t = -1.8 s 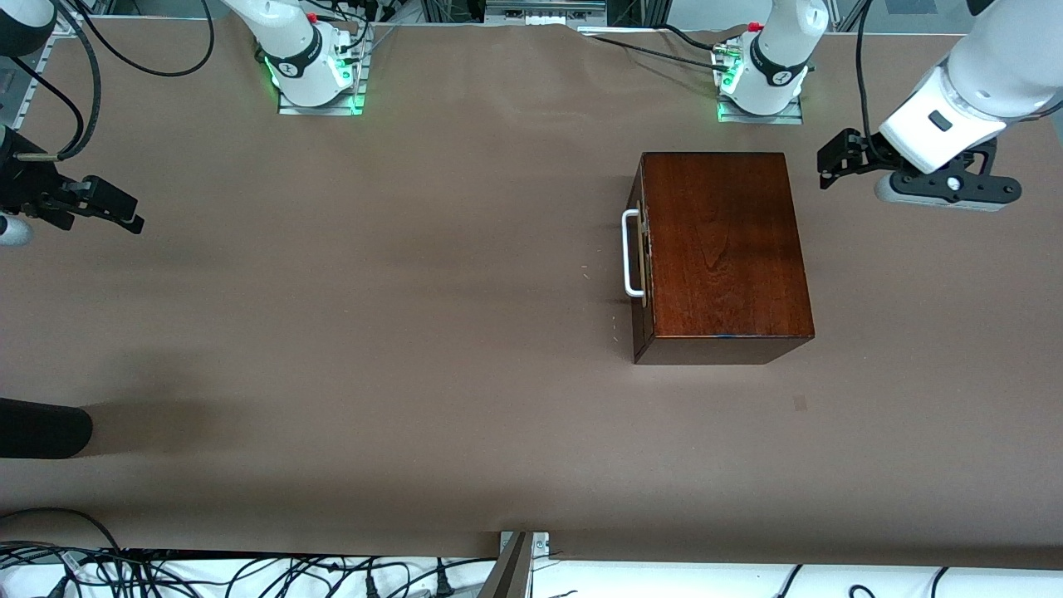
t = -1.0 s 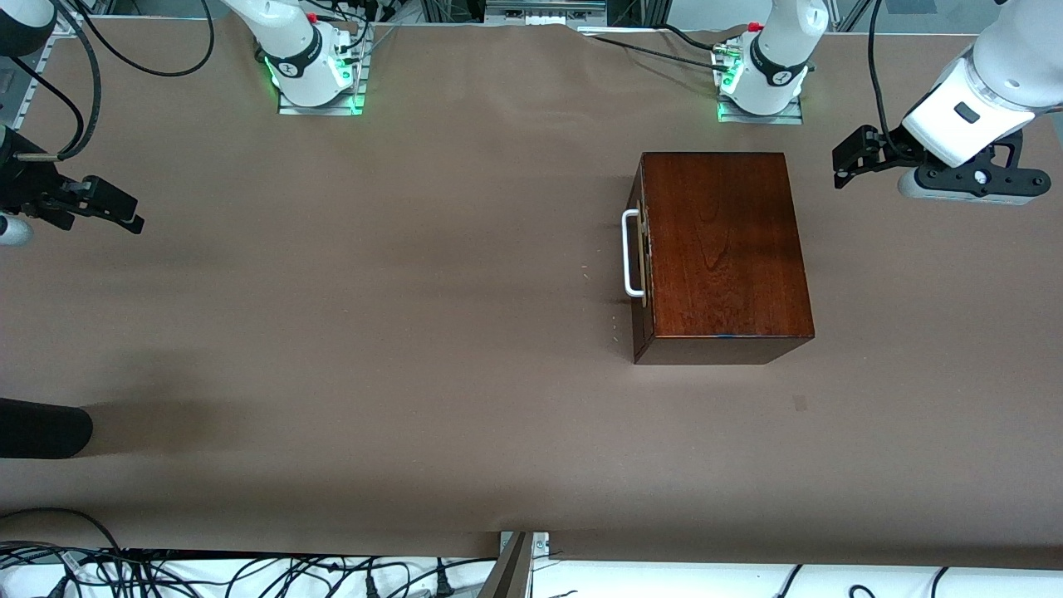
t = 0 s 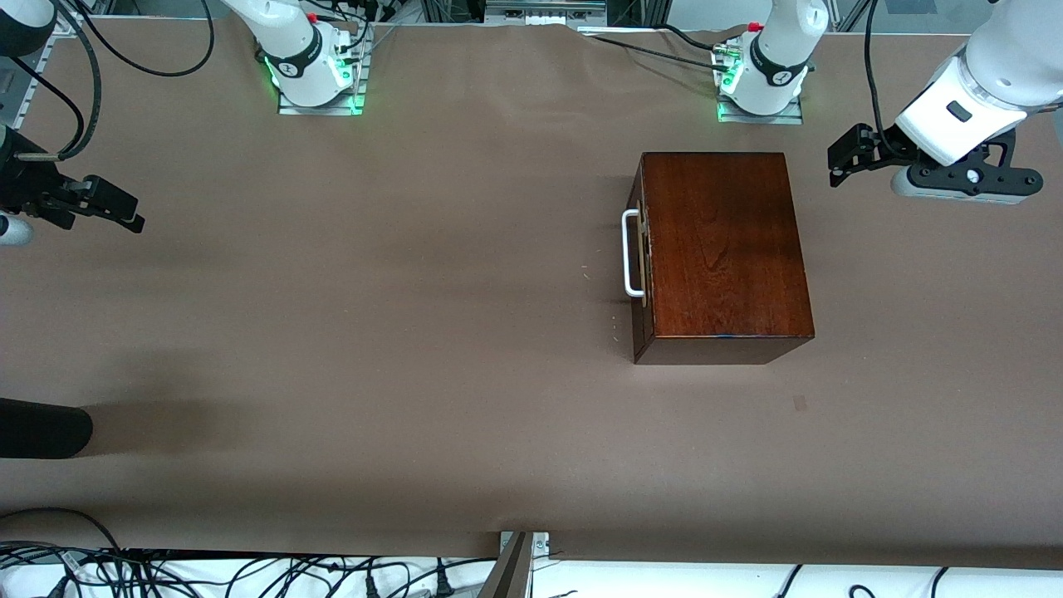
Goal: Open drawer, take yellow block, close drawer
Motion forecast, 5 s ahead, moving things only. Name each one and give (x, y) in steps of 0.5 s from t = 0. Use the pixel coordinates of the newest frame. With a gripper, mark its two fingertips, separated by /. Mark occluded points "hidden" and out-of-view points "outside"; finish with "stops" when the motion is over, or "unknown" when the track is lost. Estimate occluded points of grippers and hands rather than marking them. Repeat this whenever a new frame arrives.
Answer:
robot's left gripper: (835, 179)/(903, 185) (835, 178)/(904, 183) (834, 178)/(902, 184) (834, 178)/(902, 184) (823, 176)/(891, 182) (729, 169)/(795, 169) (637, 181)/(696, 180) (589, 204)/(641, 205) (567, 225)/(614, 226) (582, 255)/(628, 254) (586, 258)/(631, 257)

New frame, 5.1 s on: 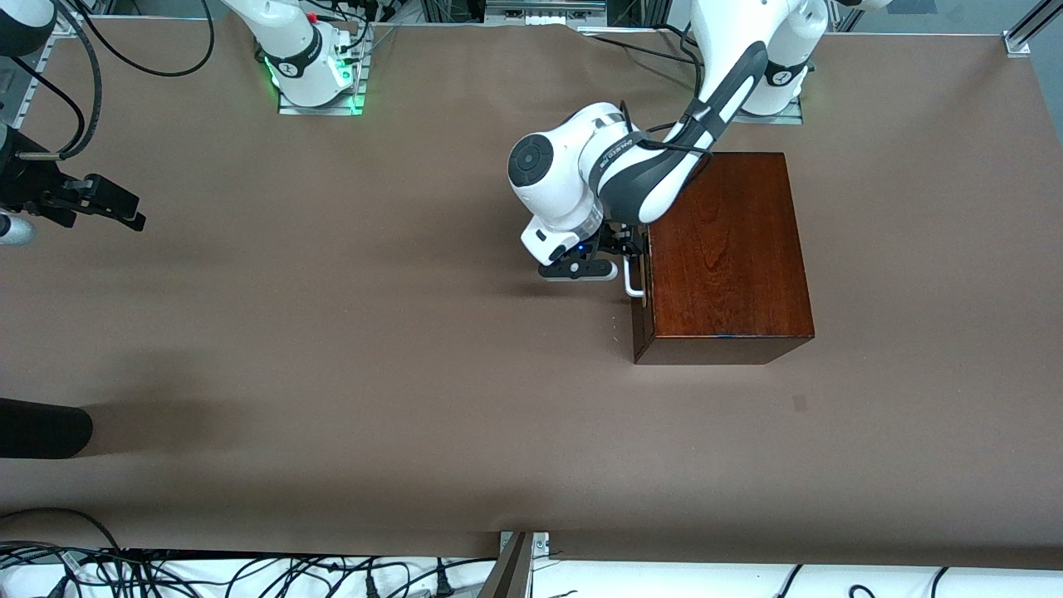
wooden drawer with white handle: (706, 256) (706, 256) (706, 256) (705, 256) (693, 256) (664, 256) (647, 256) stops
yellow block: hidden hidden hidden hidden hidden (631, 254) (613, 253) stops
robot's left gripper: (586, 259)/(631, 257) (585, 260)/(630, 258) (585, 263)/(629, 260) (582, 273)/(626, 266) (568, 274)/(613, 267) (534, 270)/(579, 264) (518, 268)/(563, 262) (515, 268)/(560, 262) (515, 264)/(560, 258) (514, 258)/(559, 251) (504, 246)/(550, 239)
robot's right gripper: (76, 222)/(140, 225) (76, 222)/(140, 225) (77, 222)/(141, 225) (77, 222)/(141, 225) (77, 222)/(141, 225) (78, 222)/(142, 225) (79, 222)/(143, 225) (79, 222)/(143, 225) (79, 222)/(143, 225) (79, 222)/(143, 225) (102, 222)/(167, 221)

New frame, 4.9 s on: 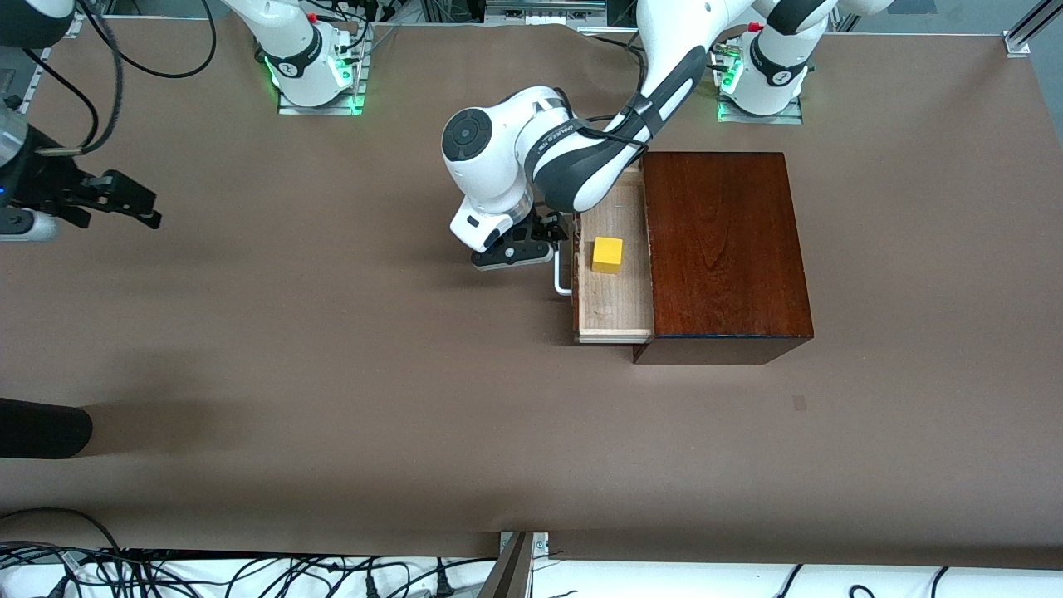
robot's left gripper: (507, 250)/(553, 244) (506, 222)/(558, 212) (643, 236)/(703, 223) (802, 214)/(870, 212) (860, 199)/(928, 199) (858, 190)/(926, 191) (869, 192)/(939, 192) (889, 207)/(961, 206) (886, 214)/(958, 214) stops
robot's right gripper: (93, 222)/(158, 223) (159, 218)/(226, 209) (228, 209)/(292, 191) (354, 183)/(409, 152) (458, 169)/(502, 129) (536, 186)/(571, 142) (558, 200)/(587, 155) (581, 218)/(605, 173) (595, 247)/(615, 204) (591, 262)/(609, 220) (596, 267)/(613, 226)

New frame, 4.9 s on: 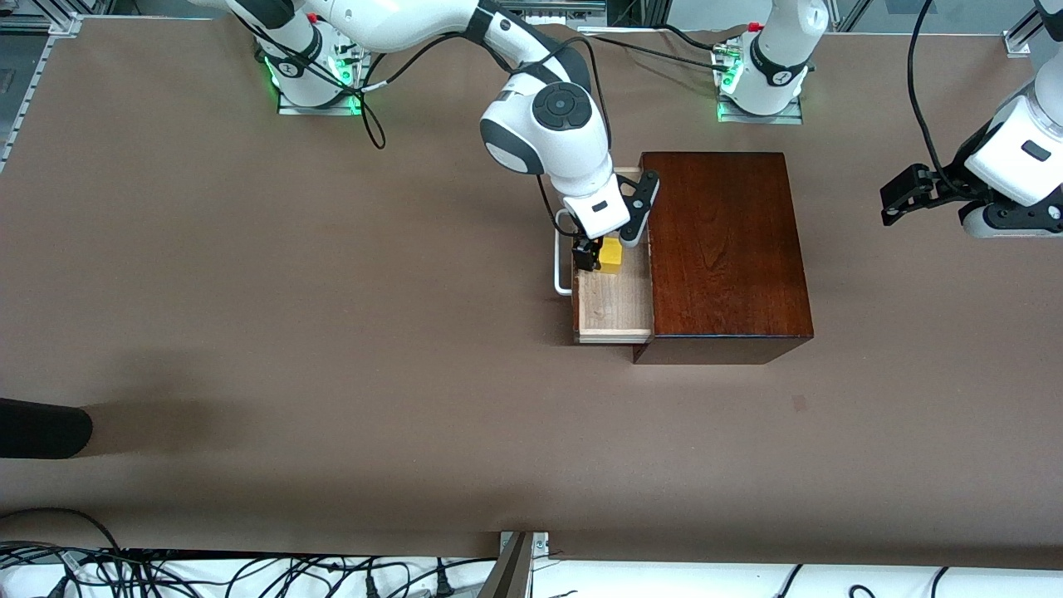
yellow block: (608, 254) (608, 254) (609, 253) (609, 251) (608, 248) (606, 244) (575, 233) (494, 237) (403, 249) (326, 261) (257, 271)
robot's right gripper: (596, 267)/(612, 225) (599, 273)/(614, 233) (602, 273)/(613, 243) (607, 269)/(615, 245) (609, 267)/(617, 243) (601, 259)/(611, 235) (584, 238)/(597, 213) (490, 247)/(513, 221) (394, 272)/(423, 251) (315, 279)/(348, 263) (237, 280)/(271, 271)

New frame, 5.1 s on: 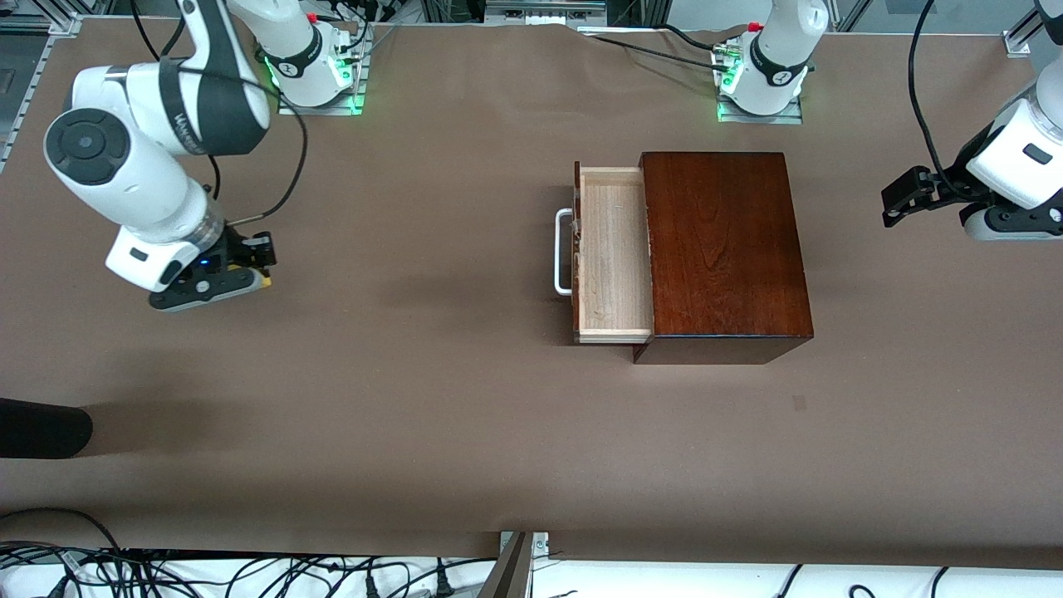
yellow block: (251, 272) (231, 277) (229, 280) (239, 286) (245, 292) (253, 296) stops
robot's left gripper: (888, 219)/(960, 218) (885, 219)/(957, 218) (885, 219)/(957, 218) (884, 218)/(956, 218) (885, 213)/(960, 214) (877, 217)/(950, 218) (853, 241)/(920, 243) (772, 231)/(837, 225) (648, 215)/(702, 191) (553, 221)/(593, 188) (511, 217)/(535, 192)
robot's right gripper: (230, 281)/(263, 273) (196, 285)/(227, 282) (214, 279)/(242, 278) (224, 287)/(251, 288) (227, 294)/(253, 296) (240, 298)/(264, 300) (241, 298)/(268, 300) (231, 298)/(274, 299) (235, 312)/(279, 309) (196, 321)/(244, 313) (183, 326)/(234, 314)

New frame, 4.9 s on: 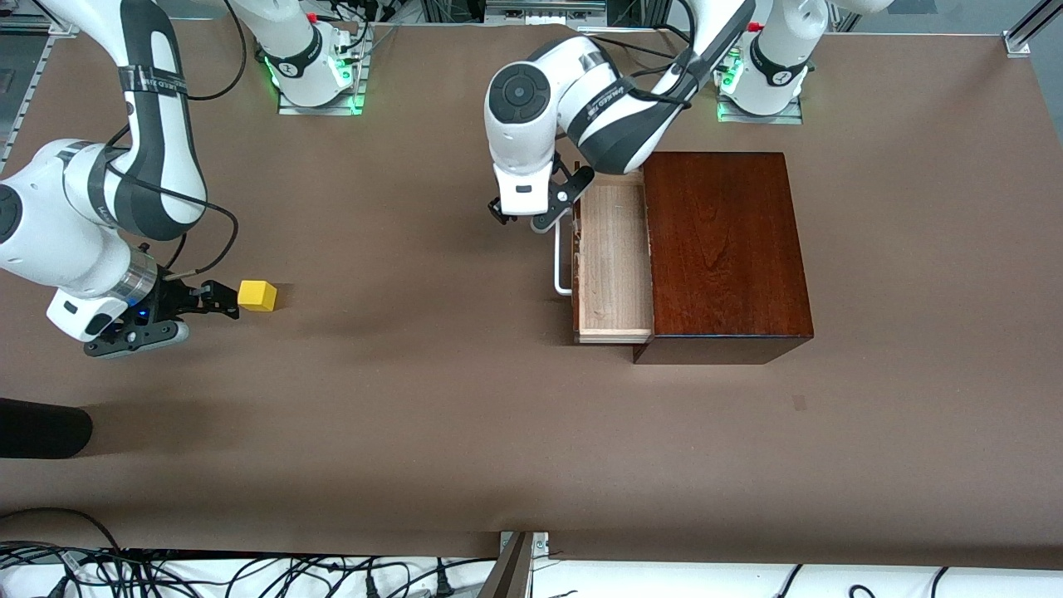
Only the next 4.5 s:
wooden drawer with white handle: (640, 256) (640, 256) (648, 256) (658, 257) (672, 257) (702, 256) stops
robot's left gripper: (510, 215)/(538, 186) (534, 225)/(536, 223) (538, 236)/(539, 235) (548, 252)/(549, 252) (576, 256)/(577, 255) (617, 267)/(617, 267) (580, 234)/(598, 224) (668, 229)/(725, 210) (803, 207)/(869, 200) (856, 203)/(925, 203)
robot's right gripper: (182, 325)/(233, 314) (175, 314)/(229, 303) (129, 262)/(190, 251) (88, 225)/(154, 217) (82, 216)/(149, 209) (79, 214)/(146, 209) (66, 211)/(133, 211) (57, 209)/(125, 212) stops

